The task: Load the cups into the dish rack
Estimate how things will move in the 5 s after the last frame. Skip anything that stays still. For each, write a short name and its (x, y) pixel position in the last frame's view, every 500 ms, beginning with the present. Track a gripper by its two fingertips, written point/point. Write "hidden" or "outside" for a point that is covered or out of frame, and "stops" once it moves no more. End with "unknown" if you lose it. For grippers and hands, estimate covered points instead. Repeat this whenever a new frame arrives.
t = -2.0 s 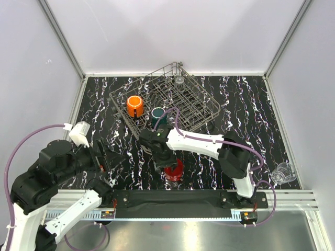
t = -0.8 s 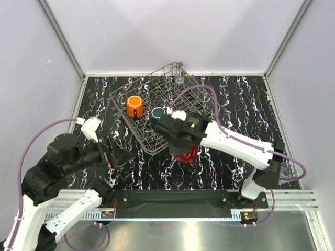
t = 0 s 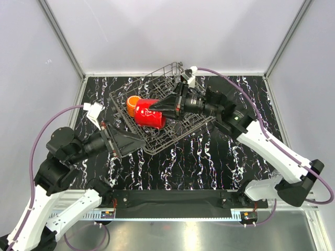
red mug: (150, 114) (143, 109) (145, 106) (158, 101) (180, 93) (193, 94) (189, 102) (185, 104) stops
robot's left gripper: (140, 136)/(146, 140) (146, 128)/(149, 129) (151, 123)/(151, 123) (159, 117)/(160, 117) (179, 106)/(180, 106) (189, 104)/(190, 104) (185, 112)/(187, 112) (181, 114)/(185, 114) (178, 111)/(192, 111) (166, 103)/(183, 102) (145, 129)/(160, 130)
robot's right gripper: (150, 107)/(150, 109) (145, 102)/(144, 103) (146, 102)/(146, 103) (164, 102)/(176, 111) (208, 120)/(225, 125) (216, 122)/(234, 125) (240, 126)/(253, 133) (227, 125)/(242, 132) (226, 124)/(243, 129) (219, 121)/(239, 126) (212, 125)/(230, 135)

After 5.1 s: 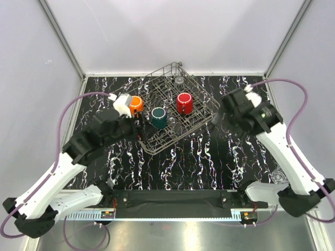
large clear glass: (283, 174) (283, 174) hidden hidden hidden hidden (264, 148) (214, 107) (185, 95) (168, 102) (163, 94)
robot's left gripper: (142, 129)/(157, 130) (136, 134)/(150, 137) (128, 136)/(143, 140) (121, 135)/(137, 140) (121, 135)/(138, 140) (120, 131)/(136, 137) (128, 129)/(143, 136) (139, 123)/(153, 128) (148, 111)/(158, 116) (157, 99)/(164, 105) (161, 98)/(167, 102)
robot's right gripper: (217, 122)/(234, 132) (259, 132)/(271, 148) (272, 148)/(282, 164) (278, 152)/(285, 166) (276, 158)/(281, 167) (275, 163)/(275, 163) (264, 138)/(264, 138) (217, 98)/(217, 98) (194, 89)/(194, 89) (178, 96)/(178, 96) (174, 91)/(174, 92)

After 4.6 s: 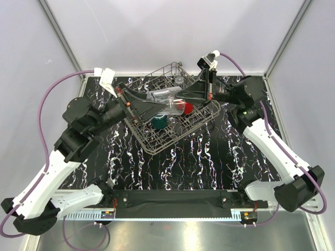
large clear glass: (166, 101) (162, 93) (159, 84) (157, 85) (157, 90) (156, 94) (154, 97) (151, 99) (147, 102) (146, 106) (146, 107)
robot's left gripper: (159, 98)/(166, 104) (160, 97)/(166, 101) (151, 85)/(162, 85) (148, 88)/(161, 87) (150, 92)/(162, 90) (152, 90)/(164, 89) (147, 94)/(158, 94) (144, 102)/(155, 102) (142, 107)/(153, 107) (140, 110)/(151, 110) (139, 111)/(151, 110)
robot's right gripper: (176, 95)/(176, 95) (176, 90)/(172, 95) (174, 107)/(179, 115) (187, 128)/(201, 133) (195, 136)/(211, 139) (196, 134)/(213, 136) (197, 135)/(213, 136) (197, 136)/(213, 137) (197, 137)/(214, 138) stops

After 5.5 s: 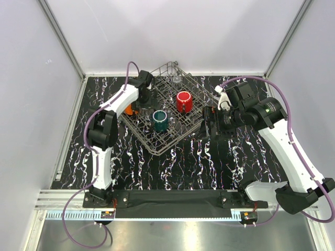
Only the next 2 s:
robot's left gripper: (139, 111)/(153, 111) (137, 102)/(153, 100) (139, 115)/(155, 114) (143, 138)/(154, 140) (149, 154)/(157, 154)
robot's right gripper: (197, 138)/(214, 139) (198, 141)/(215, 142) (199, 141)/(216, 145) (201, 138)/(215, 149) (210, 149)/(218, 161)

